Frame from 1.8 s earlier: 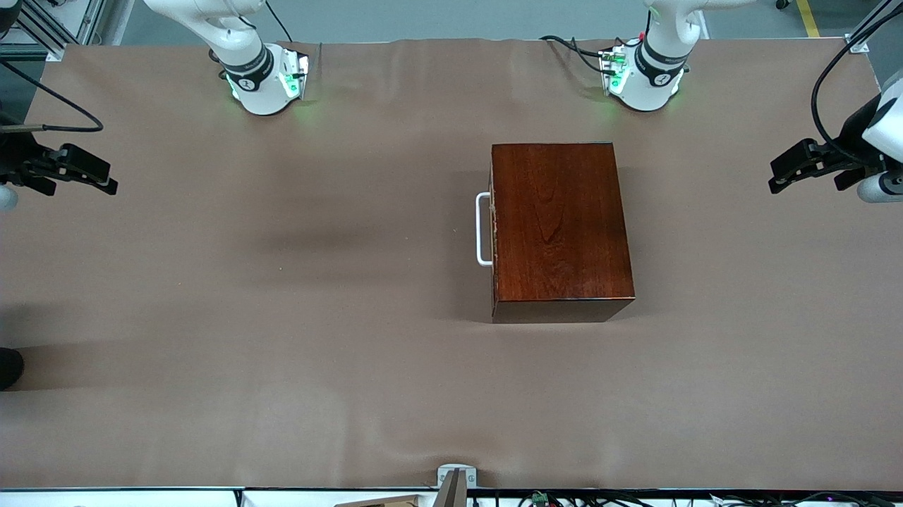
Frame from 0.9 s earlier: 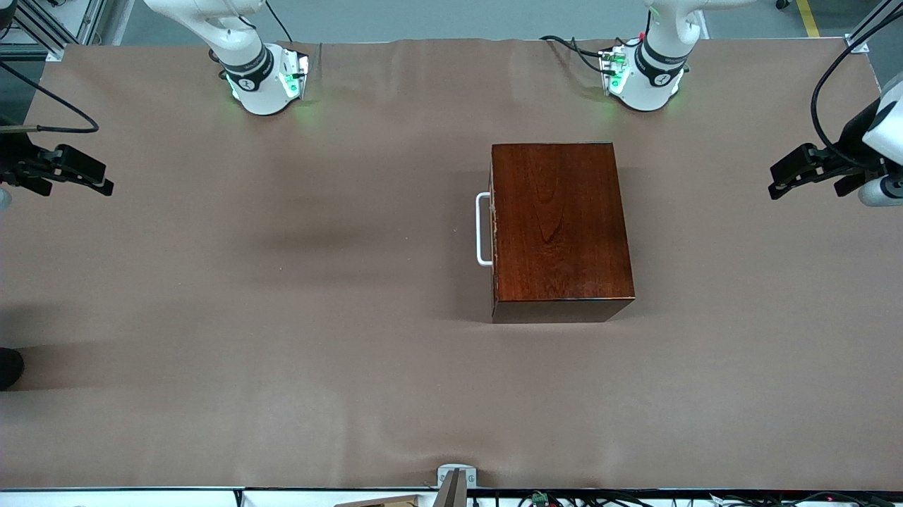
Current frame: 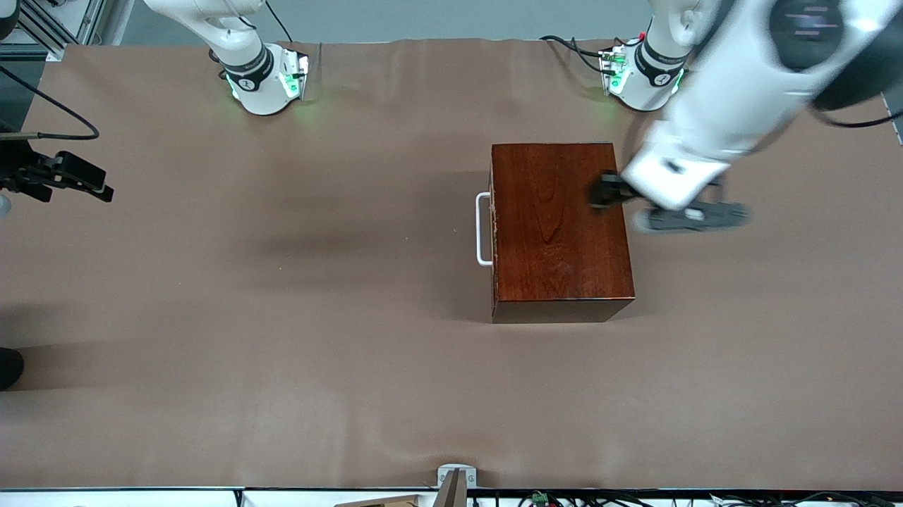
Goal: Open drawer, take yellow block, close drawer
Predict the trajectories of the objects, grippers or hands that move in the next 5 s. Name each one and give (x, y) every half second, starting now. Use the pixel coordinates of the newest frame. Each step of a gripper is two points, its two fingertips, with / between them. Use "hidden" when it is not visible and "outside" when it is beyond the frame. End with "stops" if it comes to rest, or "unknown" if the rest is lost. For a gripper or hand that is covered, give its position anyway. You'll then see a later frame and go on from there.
wooden drawer with white handle: (550, 230) (550, 230) (550, 230) (550, 230) (550, 230) (539, 230) (527, 230) (516, 230) (505, 230) (494, 230) (487, 230)
yellow block: hidden hidden hidden hidden hidden hidden (499, 239) (491, 239) (480, 239) (470, 239) (463, 239)
robot's left gripper: (597, 211)/(652, 208) (475, 187)/(525, 186) (436, 205)/(479, 205) (444, 227)/(484, 226) (442, 227)/(481, 225) (442, 229)/(481, 227) (418, 232)/(457, 229) (407, 232)/(446, 230) (394, 231)/(434, 228) (384, 229)/(424, 228) (377, 227)/(417, 228)
robot's right gripper: (52, 197)/(109, 197) (54, 200)/(111, 199) (60, 200)/(117, 199) (56, 200)/(114, 199) (79, 215)/(133, 214) (96, 226)/(147, 223) (94, 238)/(146, 225) (95, 238)/(147, 225) (98, 239)/(149, 225) (102, 241)/(153, 227) (106, 252)/(157, 233)

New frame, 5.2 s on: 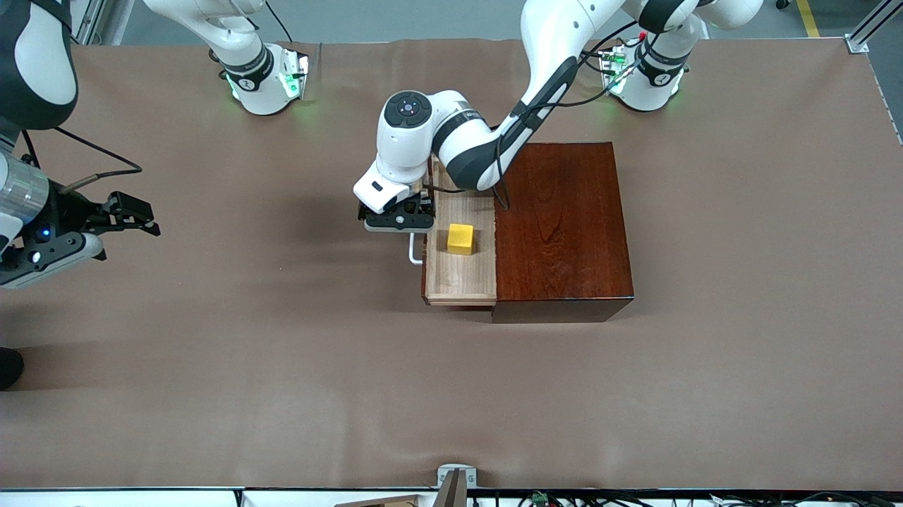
robot's left gripper: (374, 227)/(414, 227) (373, 226)/(413, 225) (367, 202)/(411, 199) (473, 188)/(525, 180) (637, 201)/(696, 195) (730, 193)/(789, 185) (749, 193)/(809, 192) stops
robot's right gripper: (106, 254)/(156, 231) (125, 259)/(166, 222) (154, 258)/(186, 215) (199, 257)/(223, 210) (283, 250)/(295, 202) (371, 255)/(373, 211) (435, 252)/(437, 210) (446, 257)/(451, 216) (458, 253)/(465, 214) (454, 257)/(463, 220) (453, 258)/(462, 221)

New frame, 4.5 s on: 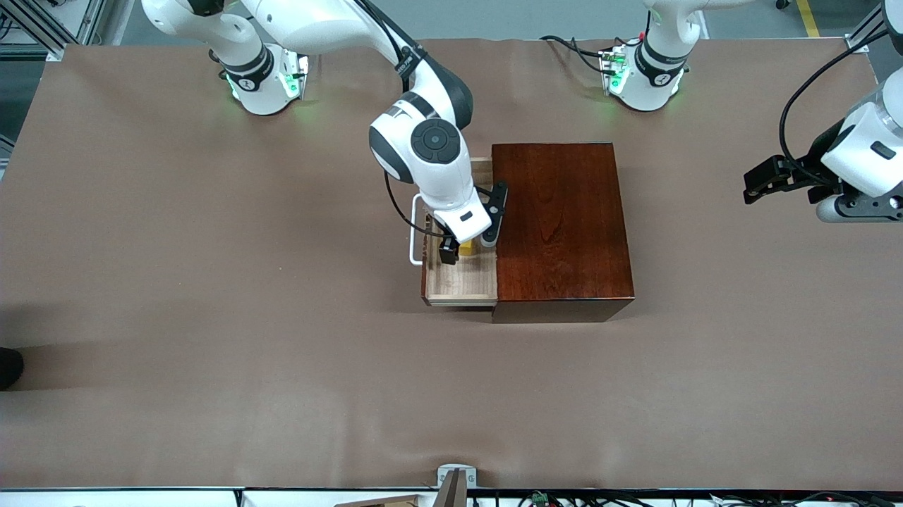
yellow block: (460, 239) (460, 239) (460, 239) (460, 232) (459, 221) (406, 241) (341, 265) (282, 274) (224, 283) (193, 292) (198, 302)
robot's left gripper: (749, 199)/(809, 198) (748, 199)/(807, 198) (750, 200)/(809, 198) (749, 200)/(808, 199) (748, 208)/(807, 207) (730, 228)/(787, 228) (618, 212)/(673, 212) (543, 190)/(595, 194) (487, 169)/(517, 207) (402, 186)/(408, 227) (393, 203)/(394, 242)
robot's right gripper: (454, 257)/(463, 220) (453, 258)/(462, 221) (456, 253)/(461, 230) (466, 248)/(470, 226) (461, 234)/(466, 211) (412, 234)/(425, 211) (315, 272)/(340, 257) (245, 269)/(273, 267) (178, 289)/(203, 294) (185, 288)/(207, 291) (190, 300)/(212, 302)

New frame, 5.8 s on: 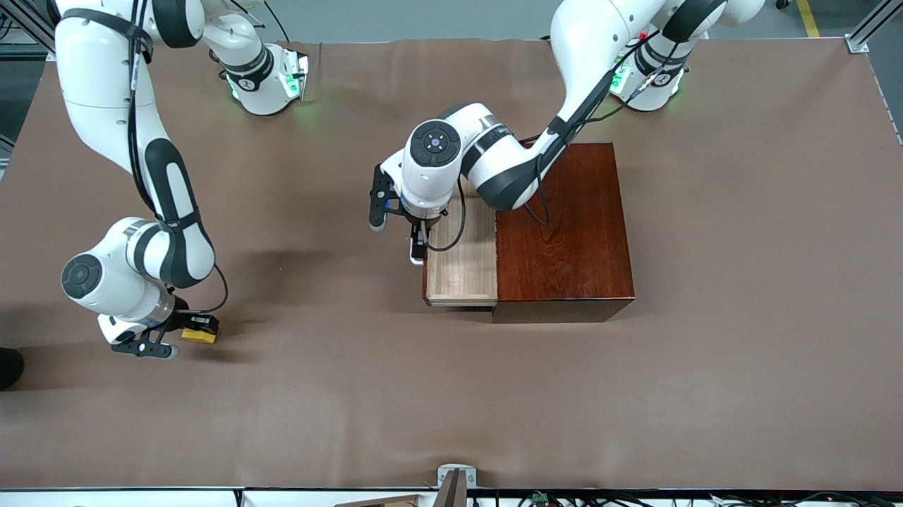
wooden drawer with white handle: (484, 230) (501, 230) (509, 230) (510, 230) (512, 230) (528, 230) (546, 230) stops
robot's left gripper: (420, 212)/(418, 250) (443, 213)/(440, 252) (444, 213)/(442, 252) (438, 216)/(443, 254) (444, 218)/(444, 257) (462, 216)/(462, 254) (487, 215)/(488, 255) (490, 215)/(491, 254) (489, 216)/(490, 255) (463, 234)/(476, 273) (579, 241)/(620, 280)
robot's right gripper: (192, 327)/(212, 330) (192, 332)/(213, 335) (183, 332)/(217, 337) (175, 325)/(210, 330) (135, 298)/(176, 299) (88, 273)/(135, 271) (69, 230)/(119, 226) (51, 183)/(107, 182) (36, 159)/(94, 159) (39, 159)/(97, 160) (37, 151)/(95, 152)

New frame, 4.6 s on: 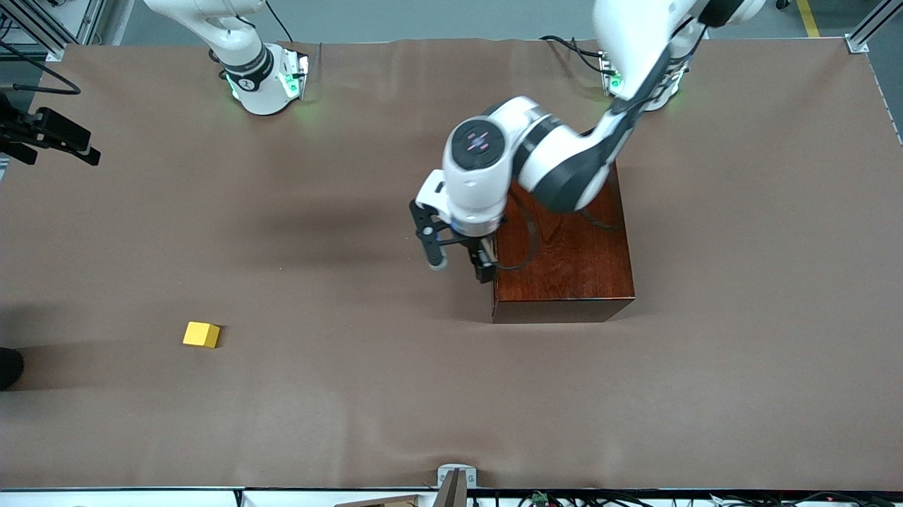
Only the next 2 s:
robot's left gripper: (466, 237)/(482, 276) (608, 242)/(654, 280) (727, 212)/(786, 243) (748, 199)/(811, 221) (756, 184)/(819, 187)

